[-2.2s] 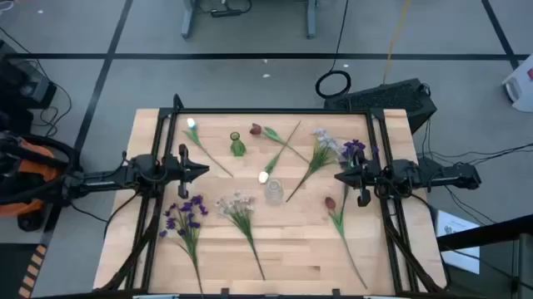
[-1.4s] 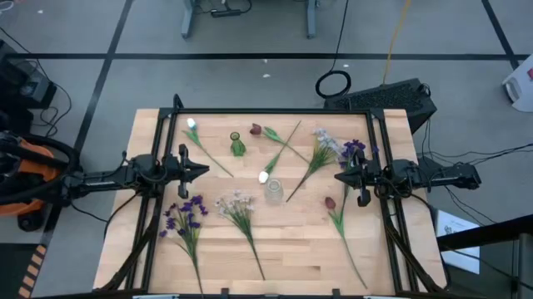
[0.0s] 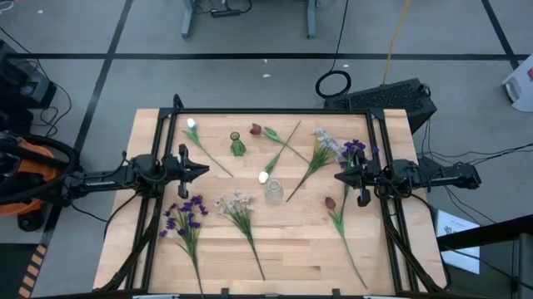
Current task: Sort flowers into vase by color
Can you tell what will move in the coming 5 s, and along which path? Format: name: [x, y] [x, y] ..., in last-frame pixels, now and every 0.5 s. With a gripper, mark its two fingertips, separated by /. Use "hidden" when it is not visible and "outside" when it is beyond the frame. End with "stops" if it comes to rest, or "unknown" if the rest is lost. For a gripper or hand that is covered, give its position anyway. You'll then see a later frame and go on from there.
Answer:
pale blue flower bunch: [319, 156] [319, 156] [319, 156] [319, 156] [319, 156] [318, 156] [311, 153] [295, 148] [278, 143] [271, 140] [265, 146]
robot's right gripper: [334, 176]/[334, 176] [331, 162]/[331, 162] [319, 132]/[319, 132] [320, 158]/[322, 158] [305, 169]/[314, 171] [306, 174]/[316, 176] [317, 176]/[318, 176] [321, 157]/[321, 157] [298, 156]/[298, 156] [275, 170]/[275, 170] [266, 172]/[266, 172]

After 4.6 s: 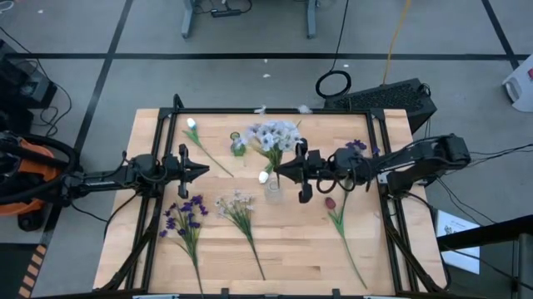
pale blue flower bunch: [272, 140] [263, 148] [258, 153] [256, 160] [254, 165] stops
robot's right gripper: [273, 169]/[273, 169] [266, 171]/[266, 171] [266, 175]/[266, 175] [268, 182]/[268, 178] [277, 181]/[277, 173] [290, 164]/[292, 155] [291, 165]/[292, 156] [291, 165]/[292, 157] [300, 151]/[306, 145] [308, 153]/[313, 149] [316, 155]/[321, 153]

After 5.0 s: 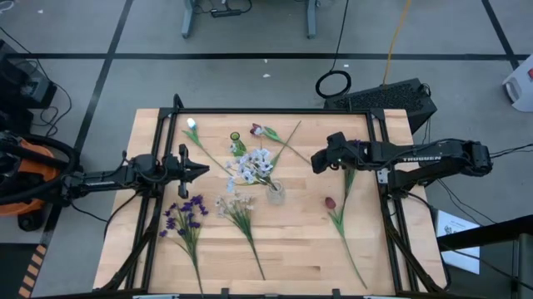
purple flower bunch: [187, 228] [187, 228] [187, 228] [187, 228] [187, 228] [187, 228] [187, 228] [187, 228] [187, 228] [193, 219] [195, 178]
robot's left gripper: [210, 168]/[210, 170] [210, 168]/[210, 170] [209, 168]/[210, 170] [208, 154]/[208, 154] [196, 169]/[196, 169] [191, 209]/[191, 209] [181, 228]/[185, 228] [180, 239]/[191, 239] [186, 251]/[196, 251] [192, 249]/[193, 249] [186, 203]/[186, 203]
robot's right gripper: [316, 155]/[321, 153] [326, 159]/[331, 157] [330, 167]/[331, 167] [330, 166]/[330, 166] [335, 168]/[335, 168] [337, 170]/[337, 170] [334, 169]/[334, 169] [332, 170]/[332, 170] stops

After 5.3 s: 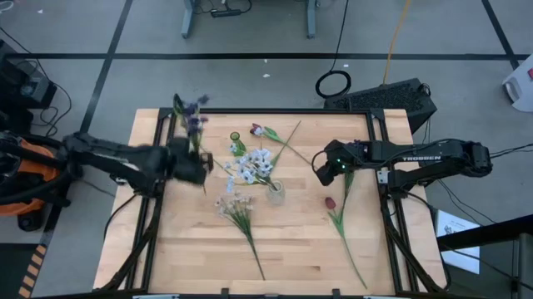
purple flower bunch: [192, 128] [212, 68] [219, 69] [222, 72] [224, 76] [226, 81] [227, 91] [227, 99] [228, 102] [232, 105] [234, 106]
robot's left gripper: [197, 154]/[197, 154] [215, 95]/[215, 95] [221, 96]/[221, 96] [226, 97]/[226, 97] [231, 104]/[231, 104] [231, 105]/[231, 105] [231, 115]/[231, 115] [230, 122]/[231, 123] [230, 125]/[230, 127] [226, 125]/[228, 131] [208, 121]/[212, 127]
robot's right gripper: [323, 167]/[323, 167] [317, 161]/[317, 161] [317, 162]/[317, 162] [316, 161]/[316, 161] [316, 161]/[316, 161] [316, 161]/[316, 161] [316, 161]/[316, 161] [316, 159]/[316, 159] [314, 158]/[315, 158] [315, 159]/[315, 159] [330, 156]/[330, 156]

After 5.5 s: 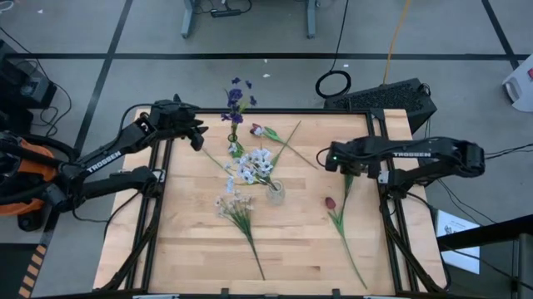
purple flower bunch: [351, 165] [351, 165] [346, 154] [337, 135] [332, 103] [330, 56] [278, 53] [212, 61] [195, 67] [194, 71] [193, 72]
robot's left gripper: [203, 123]/[208, 128] [203, 123]/[208, 128] [203, 123]/[208, 129] [206, 123]/[210, 128] [200, 108]/[205, 114] [190, 97]/[193, 104] [189, 96]/[192, 104] [192, 104]/[193, 113] [205, 110]/[205, 118] [218, 111]/[217, 118] [218, 113]/[218, 114]
robot's right gripper: [346, 173]/[346, 173] [343, 185]/[350, 185] [341, 186]/[347, 187] [332, 158]/[332, 158] [320, 128]/[320, 128] [315, 92]/[315, 92] [246, 79]/[246, 79] [208, 96]/[208, 96] [202, 104]/[202, 104] [203, 108]/[203, 108] [209, 108]/[210, 106]

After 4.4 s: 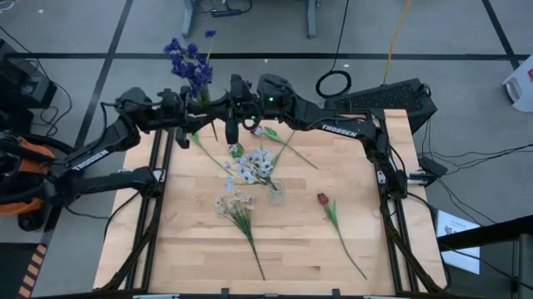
purple flower bunch: [193, 71] [198, 71] [171, 76] [182, 82] [196, 85] [212, 87] [226, 96] [216, 106] [222, 111] stops
robot's left gripper: [215, 109]/[215, 117] [218, 114]/[218, 114] [205, 110]/[205, 110] [211, 113]/[211, 113] [220, 112]/[221, 113] [231, 113]/[232, 114] [238, 120]/[238, 121] [232, 125]/[233, 126] [234, 132]/[235, 135] [234, 130]/[237, 136] [229, 130]/[232, 136]
robot's right gripper: [203, 107]/[203, 107] [205, 108]/[205, 107] [248, 102]/[251, 96] [294, 120]/[295, 119] [301, 142]/[301, 142] [305, 151]/[305, 151] stops

